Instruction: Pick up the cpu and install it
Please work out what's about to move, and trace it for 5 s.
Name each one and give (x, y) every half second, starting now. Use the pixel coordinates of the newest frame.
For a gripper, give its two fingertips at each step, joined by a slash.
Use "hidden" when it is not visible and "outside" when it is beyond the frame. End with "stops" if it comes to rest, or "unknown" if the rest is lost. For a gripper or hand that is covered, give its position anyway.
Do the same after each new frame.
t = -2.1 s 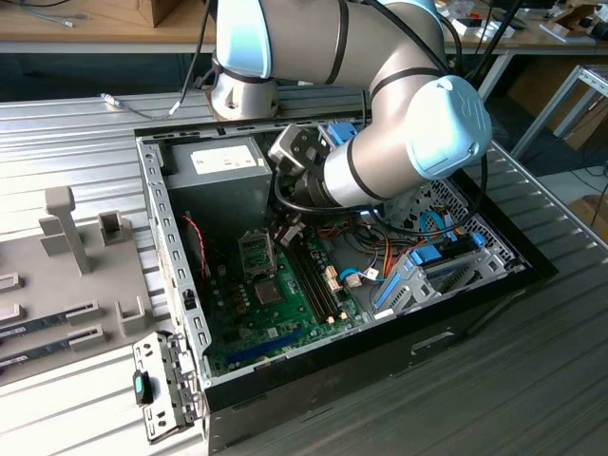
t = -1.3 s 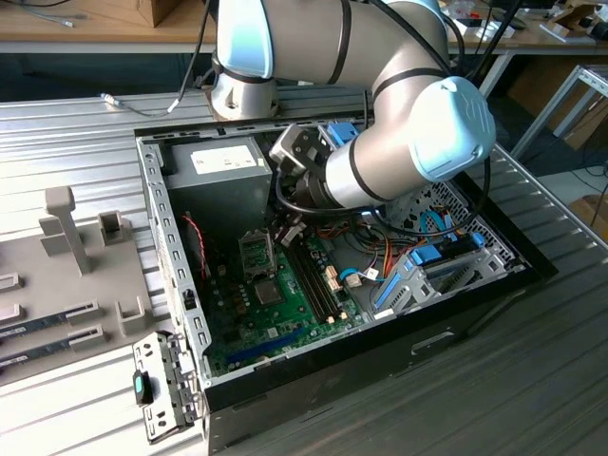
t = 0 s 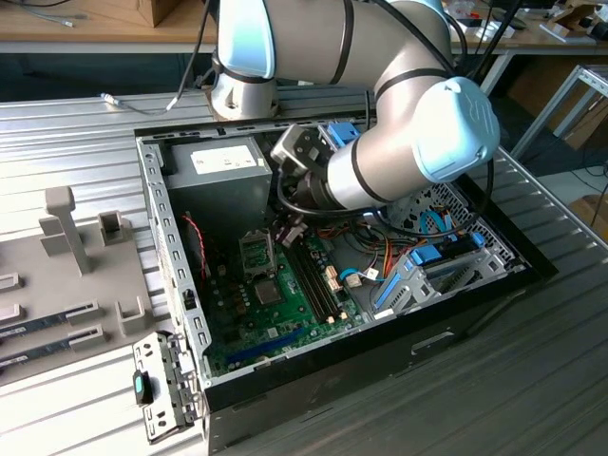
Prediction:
metal CPU socket load plate: (257, 254) (257, 254) (257, 255) (258, 256) (258, 257) (259, 258) (259, 260) (260, 264) (261, 267) (261, 269) (263, 277)
gripper: (270, 226)/(270, 226) (271, 226)/(270, 227) (271, 226)/(271, 226) (271, 225)/(271, 225) (273, 228)/(273, 228) (275, 232)/(275, 232) (277, 236)/(277, 236) (279, 239)/(279, 240) (280, 240)/(280, 241) (282, 240)/(282, 241) (284, 246)/(284, 246)

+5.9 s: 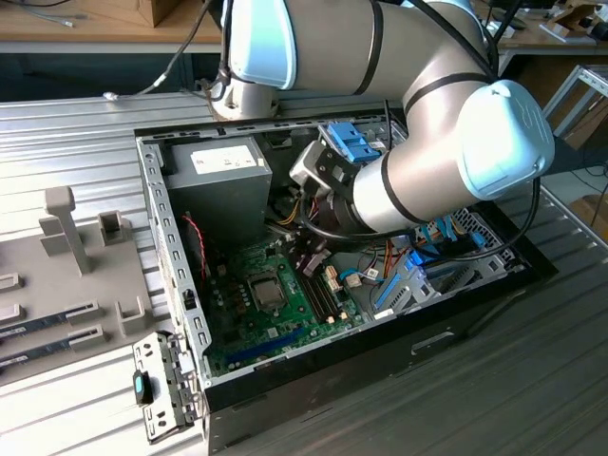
gripper: (286, 252)/(286, 252) (287, 250)/(287, 250) (285, 240)/(285, 240) (289, 236)/(289, 236) (282, 223)/(282, 223) (274, 223)/(273, 223) (272, 230)/(272, 230) (275, 242)/(275, 242) (279, 251)/(279, 251) (282, 255)/(282, 255) (282, 258)/(282, 258)

